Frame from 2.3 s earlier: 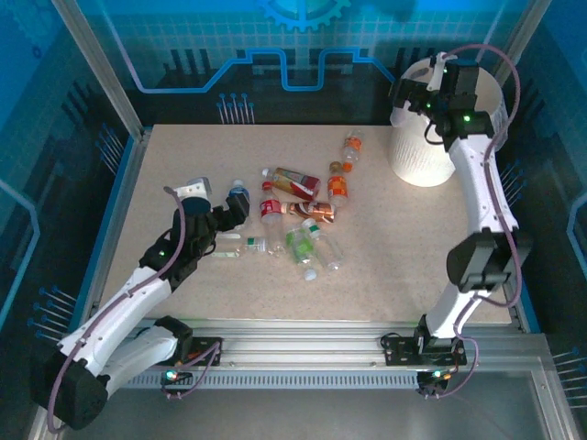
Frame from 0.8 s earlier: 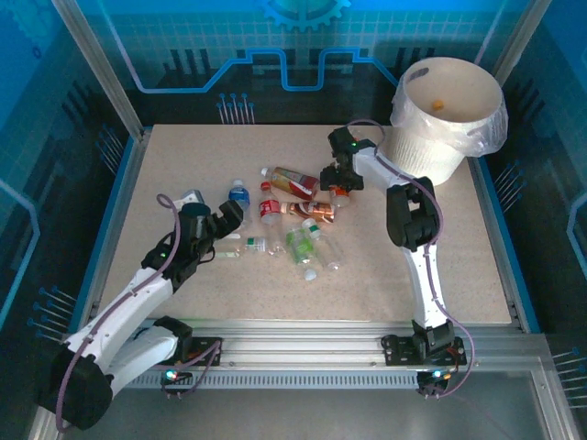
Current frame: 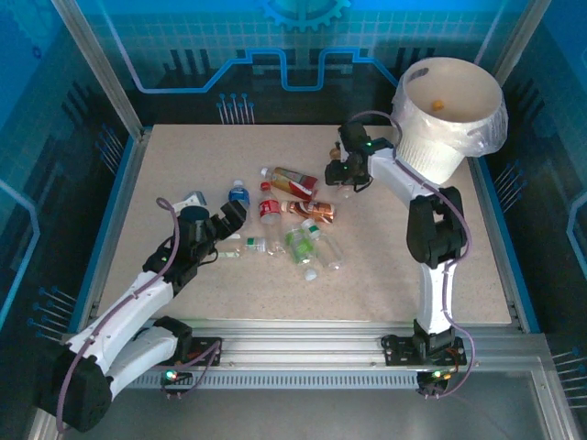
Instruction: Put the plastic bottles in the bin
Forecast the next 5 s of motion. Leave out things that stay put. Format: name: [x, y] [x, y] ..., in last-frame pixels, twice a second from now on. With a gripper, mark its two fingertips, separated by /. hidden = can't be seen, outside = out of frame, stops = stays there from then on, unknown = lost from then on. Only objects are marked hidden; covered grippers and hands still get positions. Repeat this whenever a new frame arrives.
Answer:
orange-label bottle with brown cap: [341, 172] [380, 140] [419, 108] [453, 83] [483, 89] hidden hidden hidden hidden hidden hidden
robot's left gripper: [214, 222]/[238, 206] [227, 217]/[251, 203] [234, 213]/[257, 199] [232, 213]/[255, 199] [230, 220]/[252, 204] [228, 223]/[251, 207] [225, 226]/[248, 210] [213, 248]/[236, 225] [206, 269]/[222, 240] [205, 258]/[217, 229] [215, 251]/[225, 230]
robot's right gripper: [331, 180]/[348, 180] [340, 160]/[358, 159] [391, 118]/[409, 122] [440, 81]/[456, 92] [468, 86]/[484, 99] [469, 85]/[493, 99] [471, 80]/[498, 96] [431, 81]/[466, 96] [394, 102]/[430, 108] [383, 124]/[417, 127] [383, 132]/[418, 134]

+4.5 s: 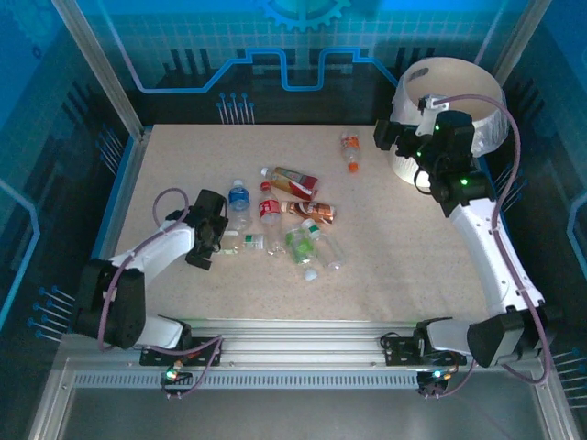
clear square bottle with green neck band: [233, 243] [233, 242] [230, 239] [243, 223] [260, 209] [278, 196] [290, 191] [295, 189] [299, 188] [336, 166] [372, 144]
robot's left gripper: [205, 259]/[217, 229] [215, 251]/[225, 230] [212, 243]/[221, 227] [220, 218]/[230, 205] [260, 181]/[274, 173] [276, 178]/[291, 172] [280, 178]/[295, 174] [287, 175]/[300, 171] [285, 175]/[302, 168] [263, 173]/[286, 164] [235, 192]/[259, 178]
robot's right gripper: [383, 124]/[417, 127] [383, 132]/[418, 134] [375, 144]/[408, 143] [359, 155]/[387, 156] [311, 185]/[333, 181] [283, 195]/[304, 183] [291, 202]/[309, 188] [283, 203]/[299, 190] [284, 196]/[295, 187] [310, 188]/[324, 183] [354, 147]/[370, 148]

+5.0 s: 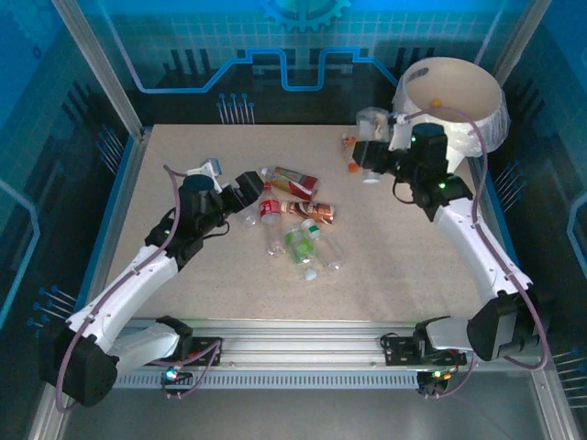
clear square bottle with green neck band: [372, 144] [417, 101] [450, 82] [443, 97] hidden hidden hidden hidden hidden hidden hidden
robot's left gripper: [235, 192]/[258, 178] [228, 202]/[252, 187] [220, 209]/[244, 193] [219, 214]/[242, 197] [219, 216]/[242, 199] [216, 224]/[240, 206] [216, 229]/[239, 209] [214, 233]/[235, 212] [210, 241]/[231, 219] stops
robot's right gripper: [355, 146]/[371, 147] [400, 94]/[414, 103] [435, 75]/[443, 92] [442, 76]/[444, 105] [447, 72]/[451, 105] [445, 55]/[462, 86] [404, 90]/[431, 103] [327, 185]/[355, 187] [315, 243]/[340, 236] [317, 256]/[340, 245] [319, 261]/[339, 250]

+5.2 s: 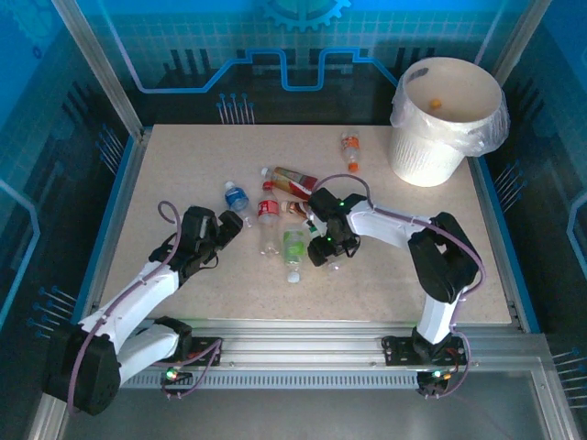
small bottle with orange cap: [350, 150] [350, 150] [350, 150] [350, 150] [350, 150] [350, 150] [350, 150] [350, 150] [349, 150] [346, 141] [385, 109]
robot's left gripper: [214, 243]/[235, 221] [213, 242]/[234, 220] [215, 243]/[235, 220] [213, 242]/[233, 219] [213, 242]/[233, 220] [216, 242]/[236, 220] [216, 243]/[236, 220] [212, 246]/[232, 224] [208, 249]/[229, 226] [215, 247]/[234, 224] [227, 242]/[246, 221]
robot's right gripper: [319, 260]/[337, 250] [324, 197]/[341, 194] [399, 93]/[417, 101] [420, 78]/[440, 90] [412, 84]/[436, 95] [360, 105]/[390, 103] [343, 135]/[371, 136] [341, 148]/[366, 151] [343, 157]/[357, 158] [337, 153]/[352, 152] [364, 122]/[380, 123]

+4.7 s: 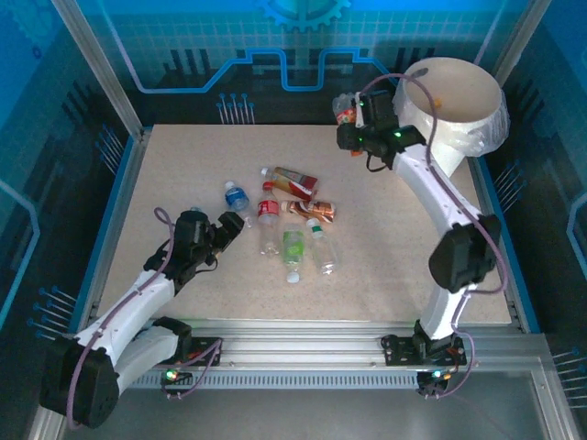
blue-label water bottle: [240, 204] [240, 204] [240, 204] [240, 204] [240, 204] [240, 204] [240, 204] [240, 204] [240, 204] [239, 191] [262, 185]
small bottle with orange cap: [349, 123] [409, 100] [456, 84] [457, 89] [429, 100] stops
robot's left gripper: [220, 243]/[238, 222] [232, 240]/[251, 219] [233, 236]/[253, 216] [233, 237]/[253, 217] [232, 240]/[252, 219] [232, 234]/[255, 214] [226, 219]/[251, 203] [231, 222]/[251, 211] [236, 222]/[253, 215] [235, 211]/[251, 203] [272, 191]/[285, 190]
robot's right gripper: [343, 136]/[359, 135] [390, 112]/[405, 115] [451, 92]/[460, 103] [455, 72]/[460, 95] [455, 61]/[462, 93] [448, 57]/[469, 84] [401, 111]/[429, 121] [374, 165]/[400, 167] [376, 166]/[403, 168] [367, 165]/[394, 166] [331, 166]/[353, 167]

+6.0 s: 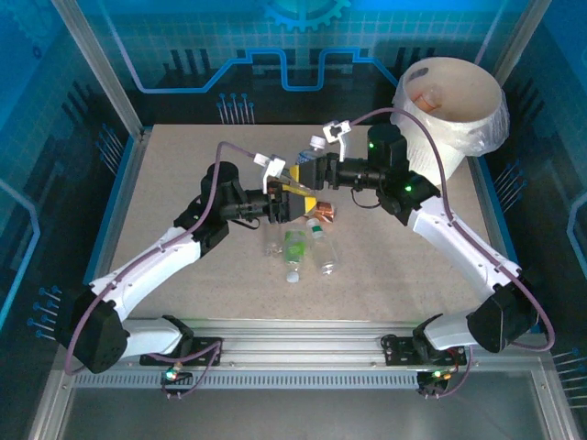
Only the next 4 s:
blue-label water bottle: [308, 172] [323, 164] [381, 127] [430, 75] hidden hidden [428, 104] [428, 104] hidden
small bottle with orange cap: [427, 100] [427, 100] [427, 100] [427, 100] hidden hidden [410, 105] [412, 106] hidden
white bin with plastic liner: [445, 120] [445, 120] [445, 120] [445, 120] [445, 120] [436, 121] [428, 123] stops
robot's left gripper: [308, 195]/[315, 201] [294, 187]/[313, 193] [253, 192]/[281, 192] [221, 209]/[249, 200] [220, 211]/[247, 201] [219, 213]/[246, 201] [219, 216]/[246, 205] [220, 221]/[246, 208] [219, 225]/[244, 210]
robot's right gripper: [292, 170]/[302, 166] [302, 162]/[316, 159] [371, 113]/[389, 118] [429, 55]/[450, 66] [434, 68]/[453, 81] [410, 74]/[427, 84] [438, 80]/[454, 96] [451, 72]/[478, 95] [419, 71]/[454, 82]

